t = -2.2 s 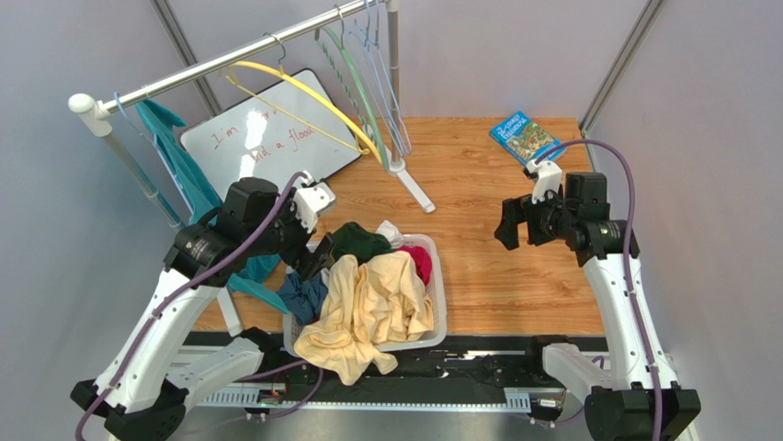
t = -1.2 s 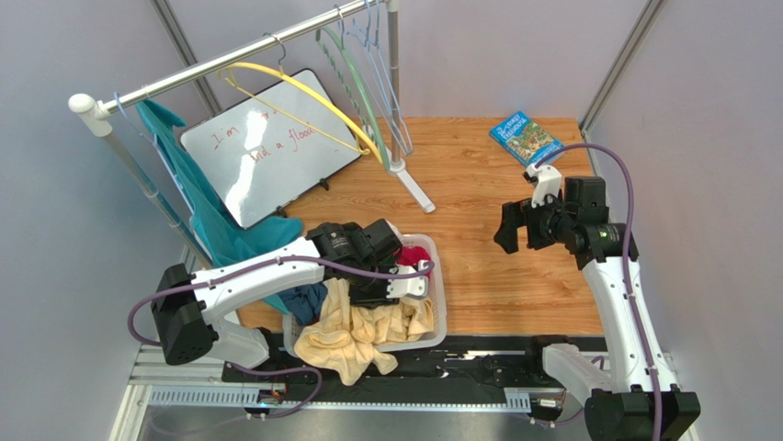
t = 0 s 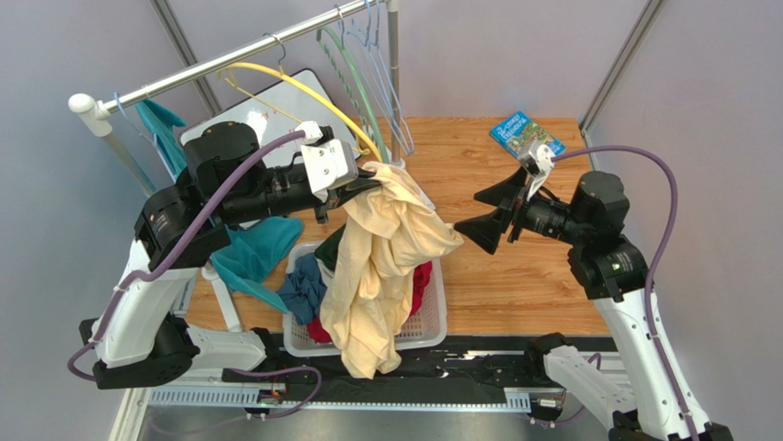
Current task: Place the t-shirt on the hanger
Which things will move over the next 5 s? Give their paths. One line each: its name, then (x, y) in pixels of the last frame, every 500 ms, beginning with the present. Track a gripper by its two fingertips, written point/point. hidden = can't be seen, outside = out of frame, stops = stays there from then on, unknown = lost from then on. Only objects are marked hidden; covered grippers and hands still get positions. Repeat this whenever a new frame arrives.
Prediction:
pale yellow t-shirt: (382, 259) (388, 253) (394, 247) (402, 252) (411, 258) (408, 258) (387, 251) (392, 296) (400, 277) stops
robot's left gripper: (381, 179)/(381, 179) (387, 178)/(387, 178) (384, 219)/(383, 251) (358, 208)/(367, 249) (391, 222)/(394, 259) (381, 206)/(381, 206) (360, 205)/(360, 205) (412, 196)/(412, 196) (431, 176)/(431, 176) (430, 170)/(430, 170) (426, 173)/(437, 183)
robot's right gripper: (454, 224)/(472, 197) (426, 210)/(427, 210) (427, 115)/(427, 115) (449, 167)/(449, 167) (452, 173)/(452, 173) (473, 114)/(473, 114) (368, 128)/(371, 121) (469, 200)/(492, 178) (433, 216)/(449, 201) (424, 211)/(440, 197) (436, 202)/(436, 202)

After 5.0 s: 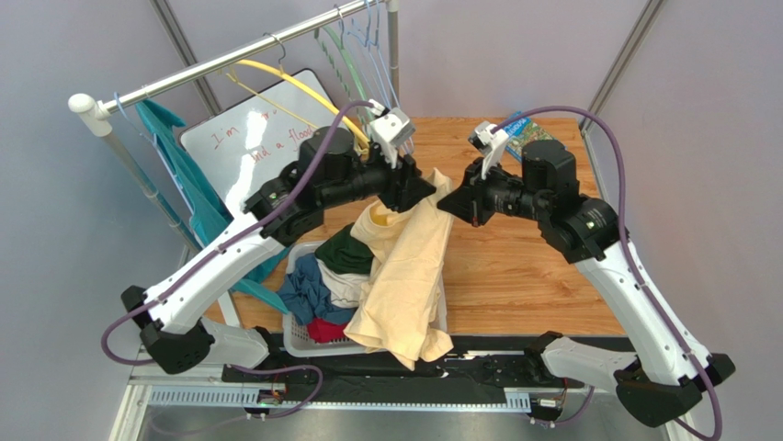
pale yellow t-shirt: (401, 276) (411, 286) (417, 293) (420, 276) (397, 213) (368, 187) (374, 250) (374, 269) stops
light blue wire hangers: (383, 83) (383, 83) (383, 83) (384, 81) (381, 76) (375, 71) stops
robot's left gripper: (421, 172)/(434, 187) (369, 211)/(372, 242) (401, 200)/(400, 234) (406, 228)/(406, 229) (322, 144)/(322, 144) (223, 68)/(223, 68) (306, 247)/(306, 247) (309, 264)/(309, 264) (308, 245)/(319, 274) (335, 277)/(330, 308) (322, 242)/(322, 242)
robot's right gripper: (440, 204)/(440, 204) (468, 247)/(468, 247) (467, 267)/(467, 267) (467, 270)/(467, 270) (477, 140)/(477, 140) (500, 65)/(500, 65) (445, 246)/(445, 246) (434, 267)/(434, 260) (441, 266)/(448, 241) (443, 268)/(446, 261) (453, 254)/(453, 254)

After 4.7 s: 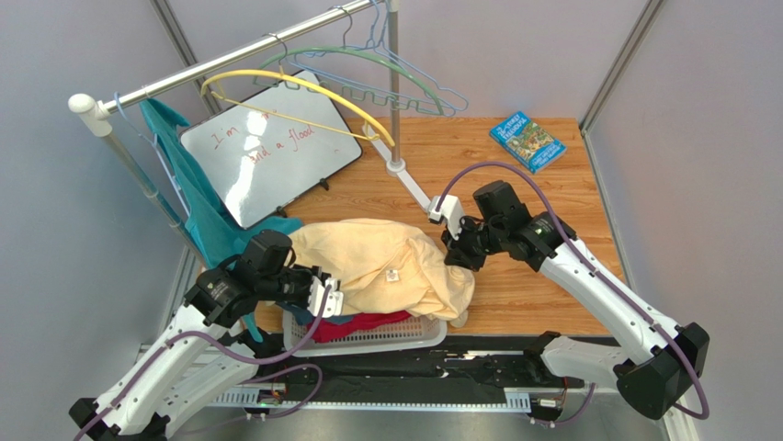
yellow hanger: (296, 100) (297, 99) (297, 99) (297, 99) (297, 99) (290, 99) (315, 125) (353, 171) (389, 220) (395, 244) (403, 263)
robot's left gripper: (333, 283)/(332, 289) (320, 230)/(322, 234) (308, 197)/(328, 224) (302, 165)/(329, 186) (290, 174)/(319, 197) (284, 173)/(315, 192) (282, 173)/(314, 192) (293, 177)/(324, 199) (305, 186)/(328, 224) (326, 220)/(332, 252) (348, 261)/(348, 261)
robot's right gripper: (446, 263)/(446, 263) (452, 250)/(452, 250) (442, 221)/(462, 186) (362, 124)/(383, 87) (341, 128)/(352, 107) (342, 116)/(342, 115) (340, 106)/(341, 105) (382, 128)/(382, 127) (456, 226)/(456, 224) (463, 260)/(463, 258) (448, 277)/(451, 236)

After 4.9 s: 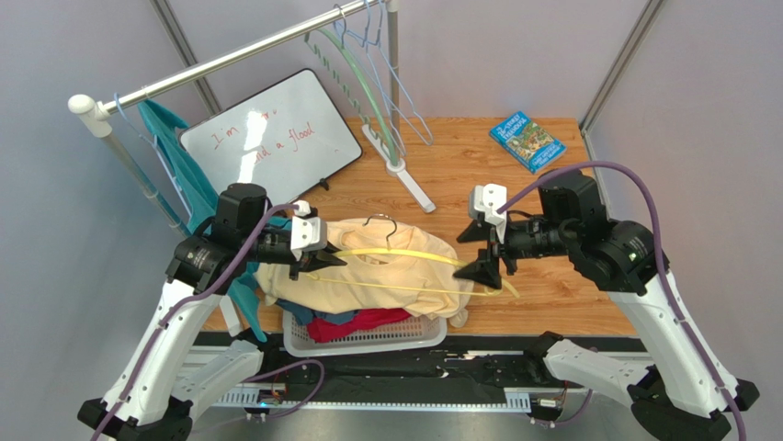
yellow hanger: (401, 264) (411, 261) (413, 261) (441, 259) (460, 254) (452, 246) (447, 243) (445, 244) (433, 240) (411, 239) (386, 243)
robot's left gripper: (347, 260)/(347, 260) (358, 256)/(358, 256) (360, 256)/(360, 256) (327, 210)/(334, 237) (340, 228)/(342, 241) (340, 233)/(341, 249) (340, 244)/(340, 244) (339, 240)/(339, 240) (339, 236)/(339, 236) (340, 239)/(340, 239) (347, 239)/(347, 239)
robot's right gripper: (453, 275)/(455, 242) (402, 258)/(403, 221) (392, 240)/(392, 240) (426, 235)/(426, 235) (444, 230)/(444, 230) (436, 221)/(436, 221) (433, 217)/(433, 217) (437, 216)/(437, 216) (425, 213)/(425, 213) (406, 212)/(406, 212) (378, 222)/(378, 222)

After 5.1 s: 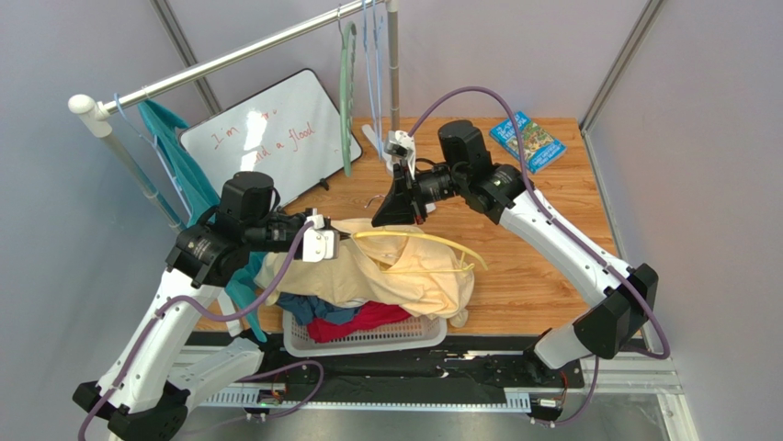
yellow hanger: (378, 244) (365, 239) (360, 241) (358, 247) (359, 257) (358, 260) (353, 259) (344, 242) (346, 240) (349, 230) (354, 234)
robot's left gripper: (350, 237)/(350, 237) (356, 231)/(356, 231) (337, 212)/(339, 236) (350, 235)/(350, 235) (347, 251)/(347, 253) (350, 253)/(349, 255) (344, 249)/(345, 250) (330, 237)/(330, 239) (332, 234)/(333, 235) (336, 219)/(336, 220) (334, 227)/(335, 229)
robot's right gripper: (372, 223)/(372, 223) (354, 215)/(354, 215) (351, 216)/(351, 216) (353, 221)/(353, 220) (412, 208)/(426, 187) (398, 250)/(418, 230) (413, 237)/(419, 231) (452, 236)/(452, 236) (463, 220)/(463, 220) (463, 220)/(463, 220) (471, 216)/(471, 216)

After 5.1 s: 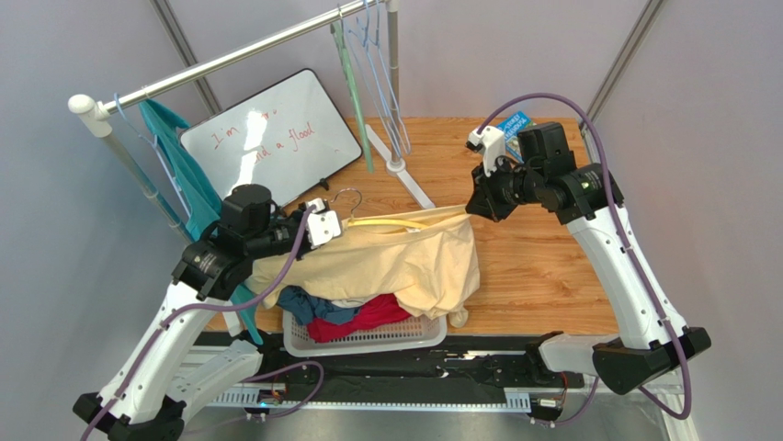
pale yellow t-shirt: (374, 260) (379, 259) (386, 259) (387, 259) (387, 261) (386, 261) (408, 261) (407, 257) (413, 239) (410, 234) (402, 210)
yellow hanger: (355, 235) (373, 225) (375, 223) (377, 223) (378, 227) (380, 224) (410, 221) (409, 216) (421, 189) (424, 185) (408, 141)
robot's left gripper: (339, 228)/(339, 229) (359, 215)/(359, 217) (362, 214)/(363, 216) (367, 215)/(367, 217) (367, 221)/(367, 223) (341, 218)/(342, 223) (319, 216)/(328, 237) (325, 204)/(336, 236) (300, 217)/(307, 232) (266, 180)/(266, 180) (282, 188)/(306, 216)
robot's right gripper: (469, 210)/(469, 210) (436, 212)/(436, 212) (422, 236)/(426, 206) (412, 231)/(414, 208) (396, 218)/(396, 218) (405, 210)/(405, 210) (432, 208)/(432, 208) (431, 203)/(431, 202) (443, 174)/(443, 174) (449, 173)/(449, 173) (432, 130)/(432, 130)

